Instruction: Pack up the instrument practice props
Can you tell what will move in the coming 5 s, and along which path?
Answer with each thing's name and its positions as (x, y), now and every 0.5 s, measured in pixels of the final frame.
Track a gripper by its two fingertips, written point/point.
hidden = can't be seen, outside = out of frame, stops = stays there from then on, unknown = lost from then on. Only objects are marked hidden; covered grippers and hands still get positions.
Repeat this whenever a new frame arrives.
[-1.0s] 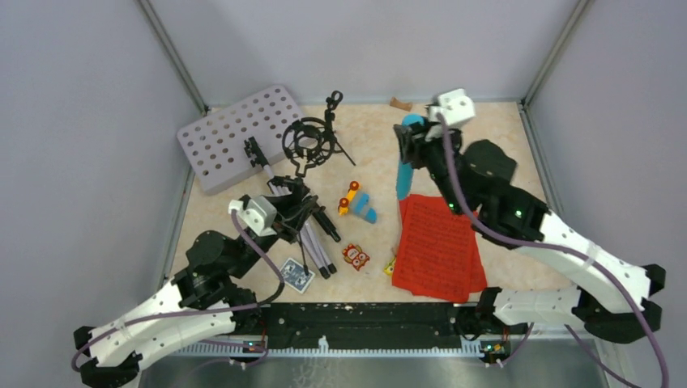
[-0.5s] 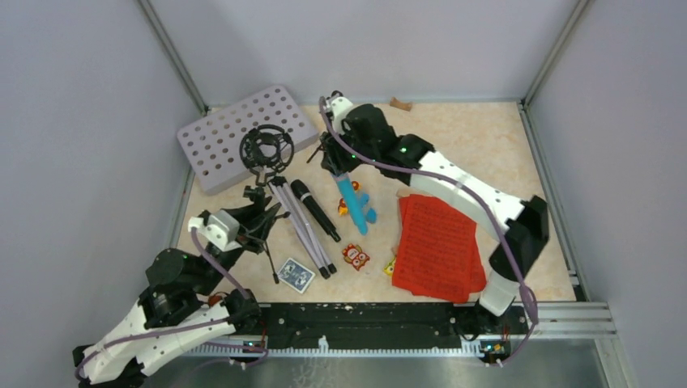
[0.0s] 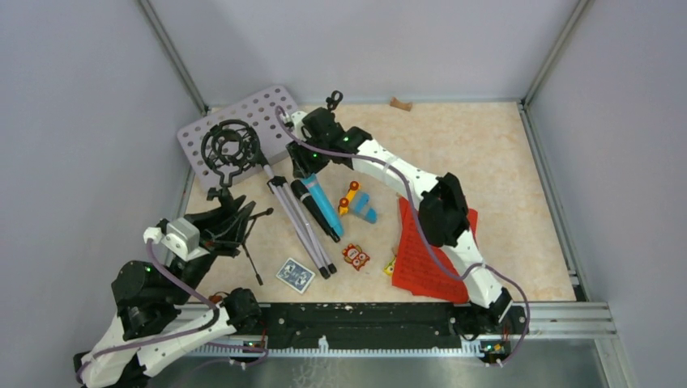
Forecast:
black tripod stand with round shock mount: (232, 191) (231, 193) (232, 194) (245, 196) (274, 199) (318, 200) (325, 193) (328, 195) (333, 196) (344, 173) (358, 141)
robot's left gripper: (247, 195)/(254, 200) (245, 197)/(252, 202) (247, 198)/(254, 203) (255, 201)/(261, 206) (284, 204)/(289, 211) (324, 207)/(329, 213) (331, 198)/(336, 205) (332, 200)/(337, 206) (329, 198)/(340, 210) (305, 194)/(330, 222) (286, 201)/(314, 215)
robot's right gripper: (296, 175)/(304, 169) (303, 180)/(311, 174) (300, 172)/(310, 166) (303, 178)/(314, 171) (328, 177)/(338, 167) (335, 204)/(344, 187) (318, 200)/(327, 186) (309, 196)/(316, 186) (311, 193)/(314, 189) (349, 163)/(354, 161) (382, 114)/(387, 112)

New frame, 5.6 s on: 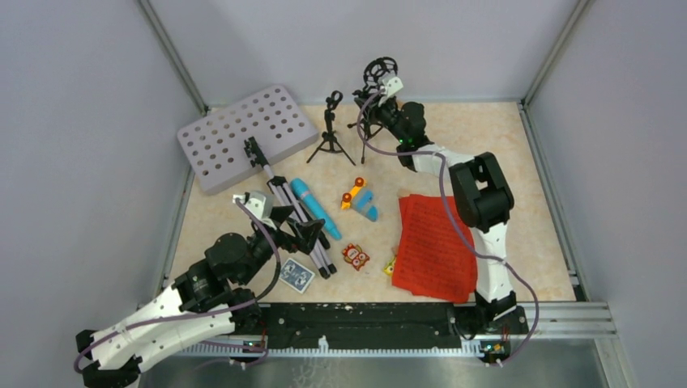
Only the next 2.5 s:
black tripod stand with round shock mount: (375, 105) (367, 114) stops
robot's left gripper: (296, 207)/(324, 219) (297, 206)/(326, 219) (296, 206)/(325, 218) (289, 207)/(320, 216) (291, 216)/(324, 222) (279, 205)/(313, 215)
robot's right gripper: (357, 98)/(361, 96) (349, 109)/(351, 107) (350, 121)/(363, 110) (376, 130)/(395, 122) (417, 168)/(444, 168) (453, 195)/(480, 193)

